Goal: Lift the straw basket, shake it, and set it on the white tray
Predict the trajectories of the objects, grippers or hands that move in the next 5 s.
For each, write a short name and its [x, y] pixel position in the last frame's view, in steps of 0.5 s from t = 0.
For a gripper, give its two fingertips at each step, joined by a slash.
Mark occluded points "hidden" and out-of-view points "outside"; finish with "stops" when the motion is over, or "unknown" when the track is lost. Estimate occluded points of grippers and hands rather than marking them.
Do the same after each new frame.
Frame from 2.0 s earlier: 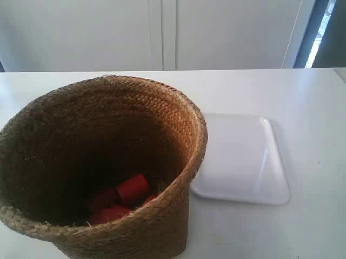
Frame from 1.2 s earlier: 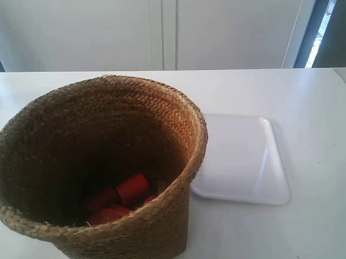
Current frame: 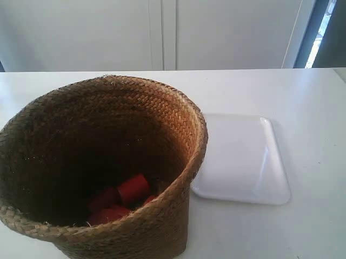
woven straw basket: [103, 168] [103, 168] [103, 168] [103, 168] [103, 168] [103, 168] [104, 160] [120, 125] [127, 134] [125, 125] [123, 118]
pile of red cylinders: [124, 206] [124, 206] [124, 206] [124, 206] [124, 206] [124, 206] [129, 199] [147, 154] [151, 150] [149, 141] [142, 133]
robot's left gripper: outside outside outside [6, 79]/[31, 79] [9, 102]/[47, 104] [25, 138]/[60, 139] [56, 146]/[66, 146] [79, 97]/[89, 99] [81, 96]/[91, 99] [79, 86]/[89, 88] [78, 76]/[88, 78]
robot's right gripper: outside [286, 46]/[286, 46] [200, 74]/[200, 74] [191, 73]/[194, 73] [180, 113]/[211, 104] [169, 144]/[199, 137] [173, 149]/[193, 144] [180, 92]/[198, 86] [181, 103]/[199, 97] [181, 96]/[199, 90] [177, 95]/[194, 88]

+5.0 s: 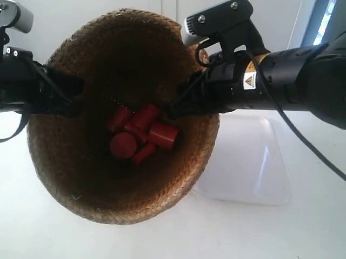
woven straw basket: [123, 118] [132, 115] [141, 113] [142, 104] [143, 94] [146, 118] [141, 135] [139, 124] [139, 134] [137, 133] [138, 131]
pile of red cylinders: [142, 133] [154, 133] [165, 133] [166, 123] [168, 113] [169, 156] [157, 171] [158, 164] [159, 174] [155, 172] [154, 166]
robot's left gripper: [78, 76]/[88, 78] [87, 79]/[97, 81] [91, 76]/[101, 78] [100, 84]/[110, 87] [93, 50]/[104, 53] [109, 81]/[118, 84] [95, 47]/[105, 50] [102, 77]/[112, 80] [81, 54]/[93, 59] [83, 75]/[95, 78] [95, 88]/[107, 91]
robot's right gripper: [177, 95]/[194, 88] [173, 99]/[190, 91] [188, 79]/[206, 74] [191, 89]/[207, 85] [194, 50]/[213, 46] [194, 67]/[212, 64] [199, 56]/[220, 53] [198, 70]/[217, 68] [200, 39]/[223, 34] [205, 70]/[223, 68] [199, 89]/[216, 87]

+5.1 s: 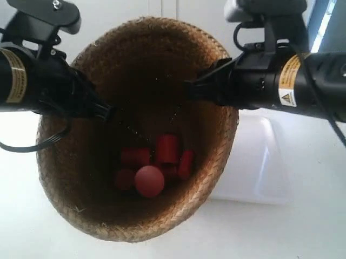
woven straw basket: [138, 130] [141, 132] [152, 125] [154, 124] [147, 129] [147, 129] [160, 126] [192, 123] [191, 132] [197, 122] [214, 122]
pile of red cylinders: [154, 165] [156, 165] [169, 162] [169, 162] [157, 162] [158, 160] [173, 167] [196, 185] [192, 183] [199, 170] [212, 176]
robot's left gripper: [91, 84]/[103, 87] [91, 82]/[103, 85] [98, 79]/[110, 83] [99, 78]/[111, 81] [85, 89]/[98, 93] [87, 72]/[100, 75] [96, 68]/[109, 70] [130, 69]/[143, 71] [120, 68]/[135, 75] [130, 63]/[143, 67] [142, 72]/[155, 76]
robot's right gripper: [196, 80]/[214, 78] [203, 79]/[222, 76] [216, 69]/[235, 66] [228, 63]/[247, 60] [213, 89]/[232, 84] [209, 85]/[225, 81] [233, 74]/[252, 70] [271, 67]/[293, 61] [292, 62]/[314, 55] [272, 57]/[292, 51] [275, 64]/[296, 57]

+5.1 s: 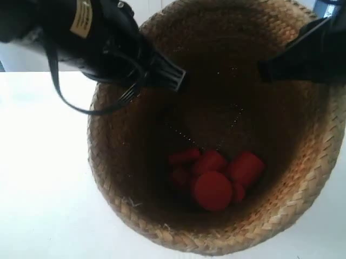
woven straw basket: [218, 122] [238, 113] [243, 113] [256, 105] [257, 101] [255, 101] [249, 104] [249, 112] stops
pile of red cylinders: [215, 177] [238, 186] [234, 173] [250, 163] hidden hidden hidden hidden hidden hidden hidden
robot's left gripper: [149, 63]/[162, 66] [178, 65]/[190, 66] [189, 67]/[199, 68] [211, 61]/[221, 62] [214, 52]/[224, 53] [210, 55]/[220, 56] [206, 52]/[219, 54] [200, 34]/[236, 38] [168, 0]/[209, 6] [189, 28]/[200, 32] [195, 77]/[197, 78]
robot's right gripper: [288, 51]/[311, 44] [325, 61]/outside [311, 74]/[329, 67] [321, 66]/[339, 59] [318, 73]/[335, 66] [310, 77]/[326, 70] [301, 83]/[317, 76] [288, 92]/[332, 75] [311, 28]/outside [326, 19]/outside [340, 2]/outside

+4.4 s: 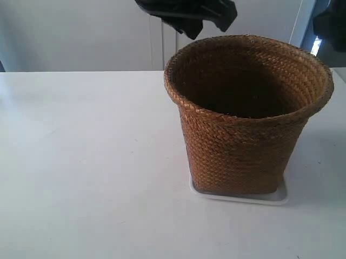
robot's left gripper: [188, 18]/[204, 23] [198, 73]/[201, 75] [179, 101]/[181, 103] [107, 117]/[109, 118] outside outside outside outside outside outside outside
robot's right gripper: [320, 25]/outside [340, 3]/outside stops

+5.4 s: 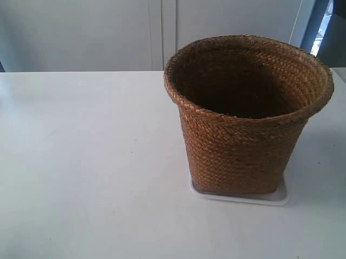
robot's right gripper: [340, 2]/outside outside outside outside outside outside outside [345, 201]/outside [340, 222]/outside stops

